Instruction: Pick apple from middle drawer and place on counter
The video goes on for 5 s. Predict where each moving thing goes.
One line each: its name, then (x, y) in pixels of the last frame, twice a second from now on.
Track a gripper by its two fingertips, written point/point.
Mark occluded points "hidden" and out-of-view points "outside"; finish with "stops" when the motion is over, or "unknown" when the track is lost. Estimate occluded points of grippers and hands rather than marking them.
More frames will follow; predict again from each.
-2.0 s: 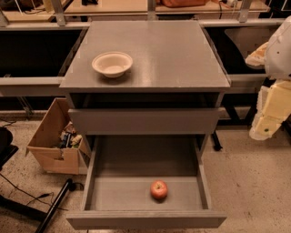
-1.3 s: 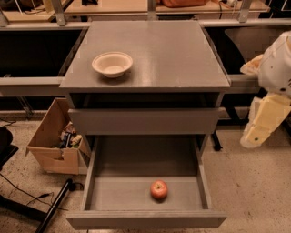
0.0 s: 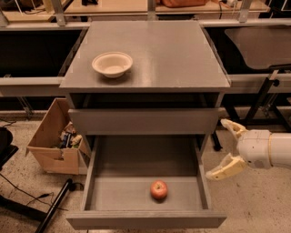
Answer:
robot gripper: (206, 176)/(221, 121) (195, 181)/(208, 128) (184, 186)/(195, 134) (173, 191)/(182, 141) (164, 196)/(170, 149) (167, 197)/(170, 152) (166, 200)/(167, 156) (161, 208)/(159, 166) (154, 209)/(152, 173) (153, 205)/(152, 177) (152, 202)/(151, 181)

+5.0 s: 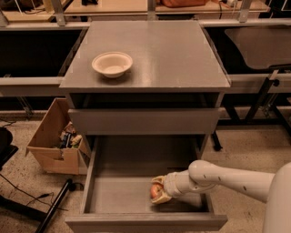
red apple: (158, 192) (161, 190) (188, 168) (218, 137) (230, 122) (233, 115) (230, 105) (226, 81) (232, 57) (235, 41) (222, 37)
robot gripper: (152, 202)/(151, 181) (154, 200)/(154, 179) (180, 178)/(179, 156) (210, 147)/(208, 125) (221, 133)/(219, 111) (224, 126)/(222, 103) (222, 116)/(218, 93) (218, 91)/(214, 69) (223, 68)/(221, 44) (225, 52)/(225, 27) (211, 46)/(212, 23)

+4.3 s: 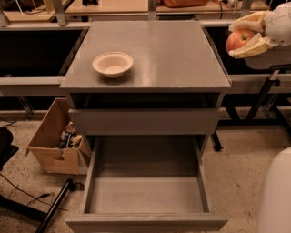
red apple: (240, 42) (226, 38) (212, 34) (197, 34) (183, 41) (171, 44) (164, 50) (161, 54) (161, 54) (161, 56) (159, 57)
robot gripper: (230, 54)/(229, 28) (215, 48)/(216, 24) (201, 43)/(204, 20) (186, 41)/(190, 19) (171, 44)/(178, 26) (160, 46)/(166, 30) (154, 51)/(159, 37) (151, 55)/(156, 42) (151, 55)/(156, 41) (151, 59)/(156, 43) (154, 55)/(160, 29)

